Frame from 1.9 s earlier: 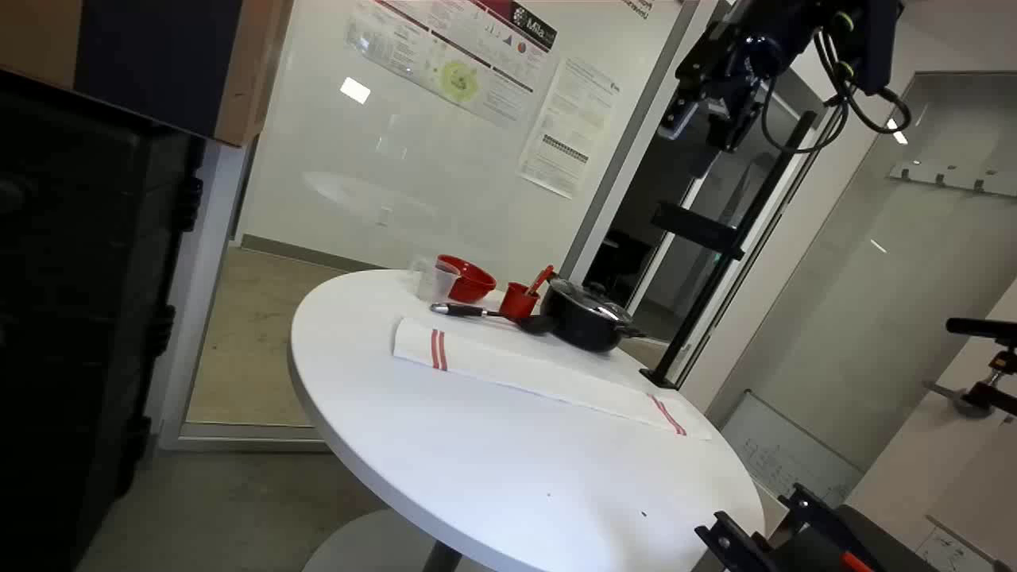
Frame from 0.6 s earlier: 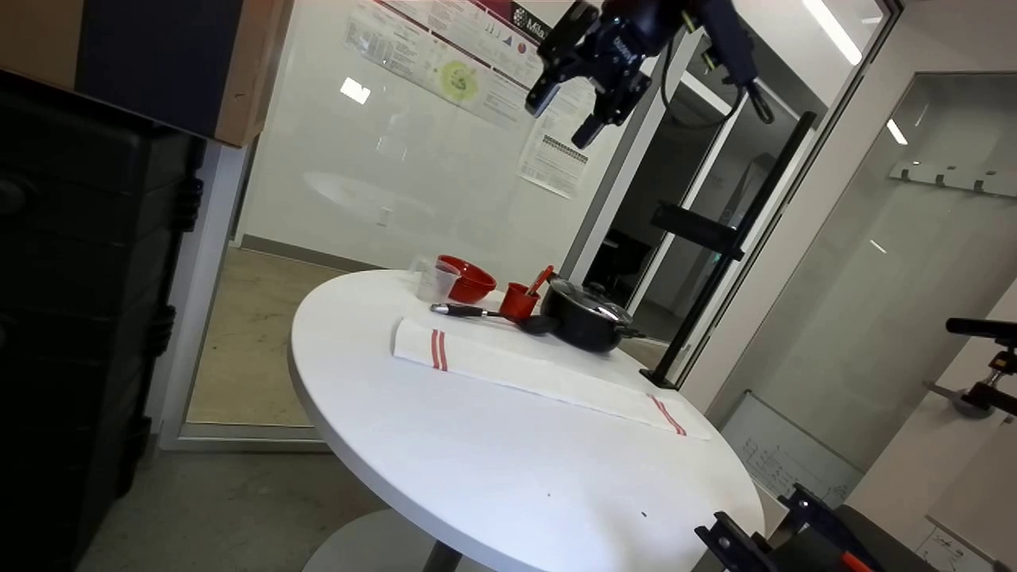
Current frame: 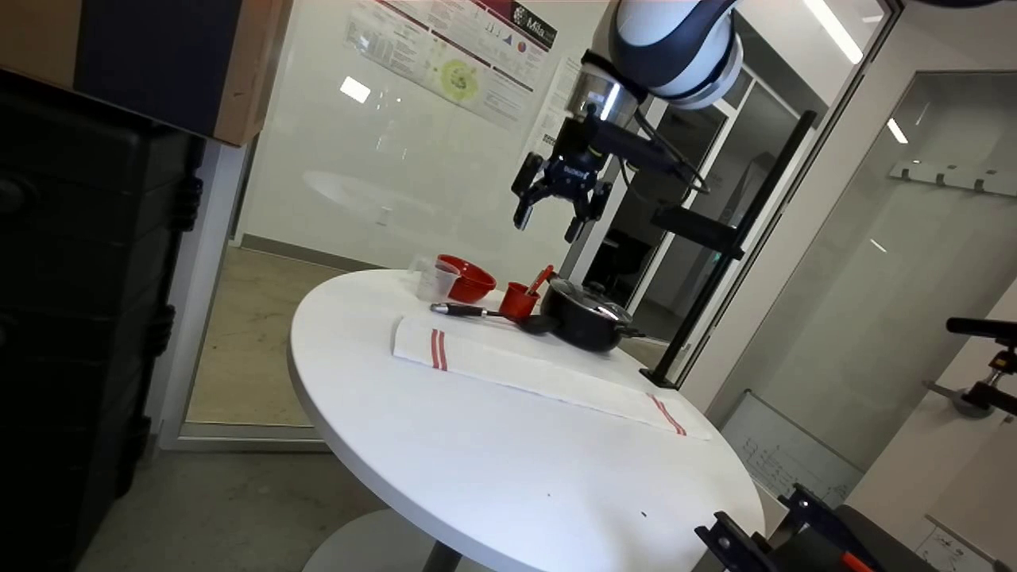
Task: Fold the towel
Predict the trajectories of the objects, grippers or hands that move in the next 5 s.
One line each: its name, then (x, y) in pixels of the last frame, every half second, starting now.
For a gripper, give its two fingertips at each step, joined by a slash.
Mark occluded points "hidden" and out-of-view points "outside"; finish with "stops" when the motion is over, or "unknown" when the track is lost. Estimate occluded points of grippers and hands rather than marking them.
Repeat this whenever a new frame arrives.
gripper: (566, 240)/(519, 228) (559, 272)/(512, 265) (547, 282)/(500, 276) (508, 277)/(460, 273) (465, 294)/(415, 300) (454, 306)/(406, 319) (455, 328)/(407, 345) (454, 341)/(407, 362) (433, 341)/(384, 364) (430, 321)/(381, 340) (433, 312)/(384, 331)

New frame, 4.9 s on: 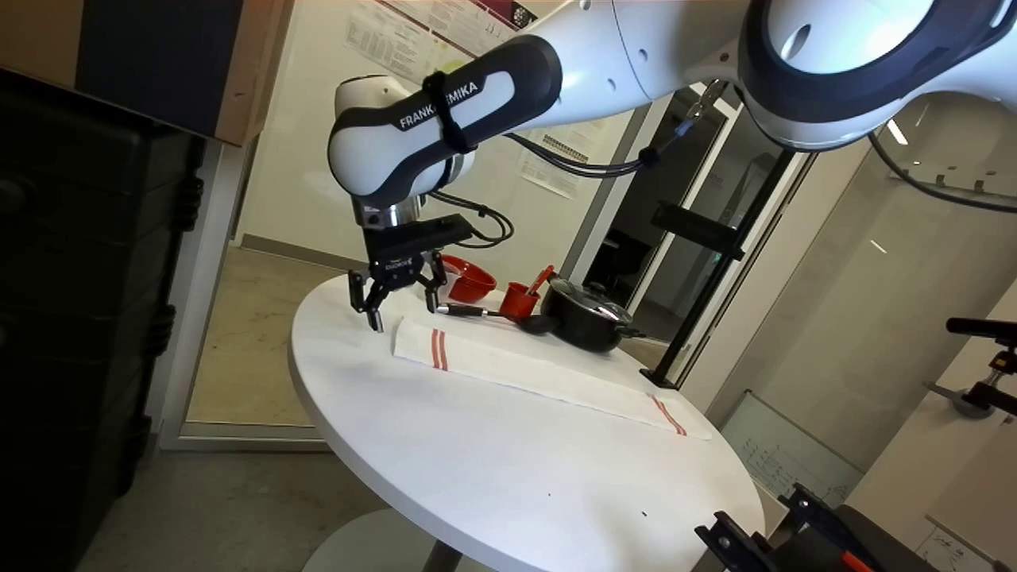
white towel with red stripes: (537, 375) (537, 375) (537, 375) (539, 376) (541, 376) (537, 374) (521, 364) (500, 357) stops
gripper: (431, 311)/(382, 330) (438, 315)/(389, 335) (437, 323)/(396, 342) (446, 331)/(400, 354) (441, 342)/(414, 355) (429, 353)/(427, 354) (404, 308)/(402, 308) (406, 232)/(404, 232) (425, 207)/(423, 206) (436, 240)/(434, 239) (453, 258)/(451, 257)

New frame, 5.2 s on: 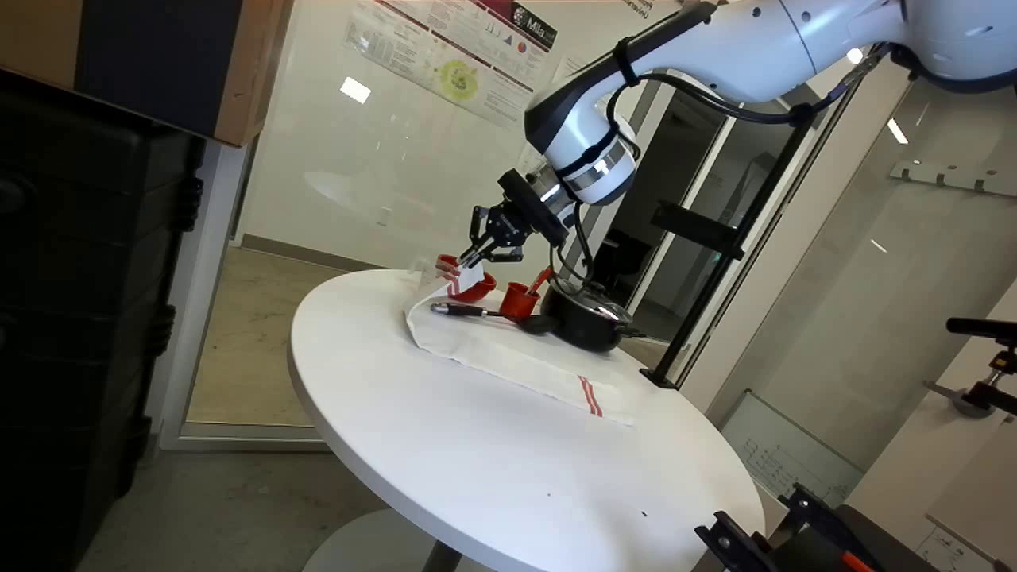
white towel with red stripes: (494, 353) (509, 353) (542, 356) (567, 372) (589, 383) (595, 364) (600, 345) (589, 333) (561, 309) (542, 336) (540, 361)
gripper: (464, 268)/(463, 266) (509, 279)/(507, 277) (584, 281)/(583, 279) (662, 350)/(660, 348) (671, 352)/(669, 350) (700, 275)/(698, 273) (691, 210)/(689, 209) (657, 188)/(654, 188) (607, 165)/(604, 166) (570, 219)/(568, 219) (577, 269)/(575, 270)

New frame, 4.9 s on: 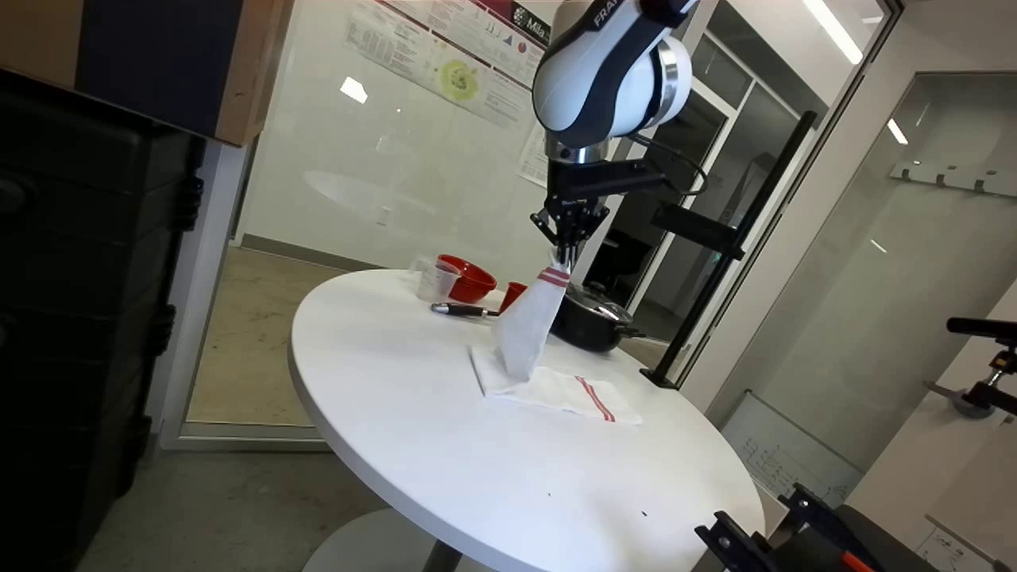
white towel with red stripes: (539, 359) (544, 366) (546, 371) (550, 377) (556, 385) (561, 392) stops
gripper: (566, 263)/(564, 264) (599, 275)/(597, 275) (609, 299)/(607, 299) (620, 311)/(619, 312) (634, 314)/(623, 320) (636, 303)/(604, 321) (605, 290)/(562, 299) (530, 298)/(479, 297) (521, 326)/(469, 326) (525, 340)/(476, 343) (520, 349)/(473, 355)

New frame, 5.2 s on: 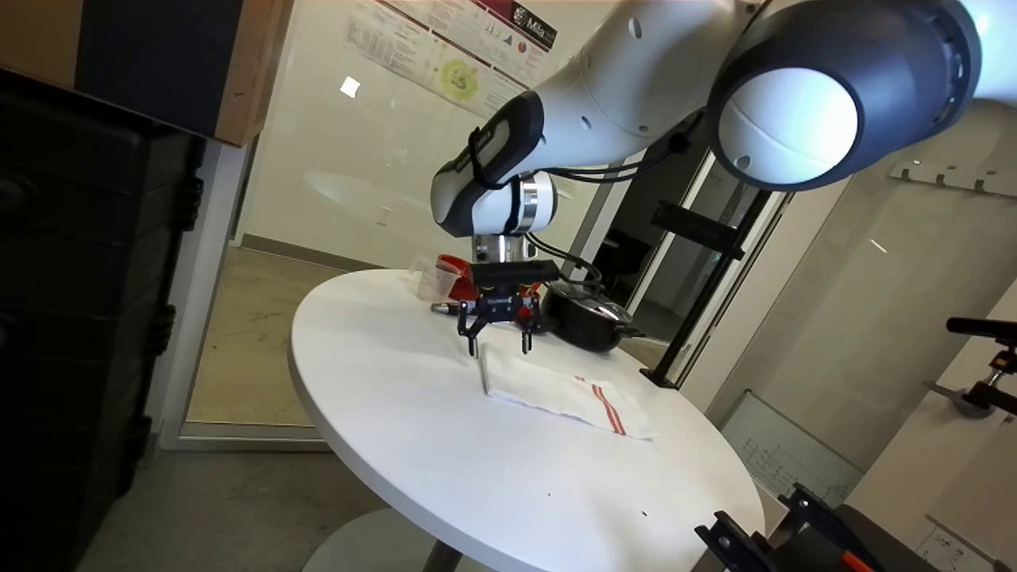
white towel with red stripes: (561, 392) (561, 392) (561, 392) (561, 392) (555, 391) (545, 389) (534, 386) (479, 369) (462, 359) (485, 350) (502, 350)
gripper: (524, 355)/(478, 361) (521, 363)/(486, 368) (498, 356)/(471, 360) (494, 357)/(459, 363) (506, 362)/(473, 368) (492, 370)/(485, 372) (463, 356)/(461, 356) (408, 326)/(406, 327) (407, 300)/(405, 301) (502, 284)/(500, 284) (541, 298)/(540, 298)

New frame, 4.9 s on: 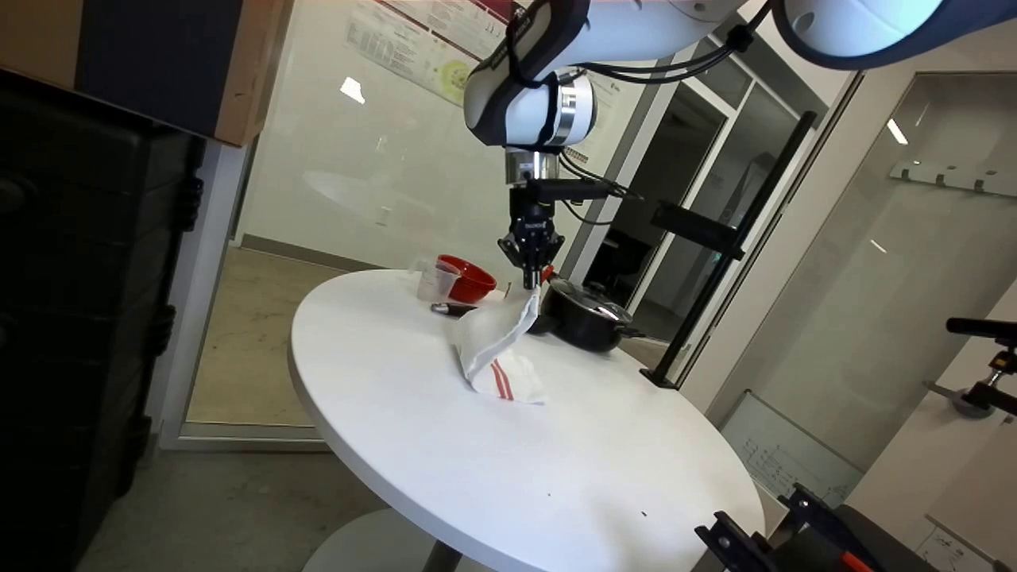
white towel with red stripes: (499, 348) (509, 354) (510, 353) (499, 352) (488, 352) (483, 352) (490, 351) (498, 350) (520, 353) (513, 350) (505, 343)
gripper: (534, 293)/(533, 293) (556, 313)/(554, 314) (557, 309)/(555, 310) (533, 299)/(532, 299) (491, 294)/(490, 295) (464, 287)/(462, 288) (456, 283)/(455, 284) (531, 298)/(530, 299) (566, 307)/(565, 308) (538, 292)/(537, 292) (519, 275)/(519, 276)

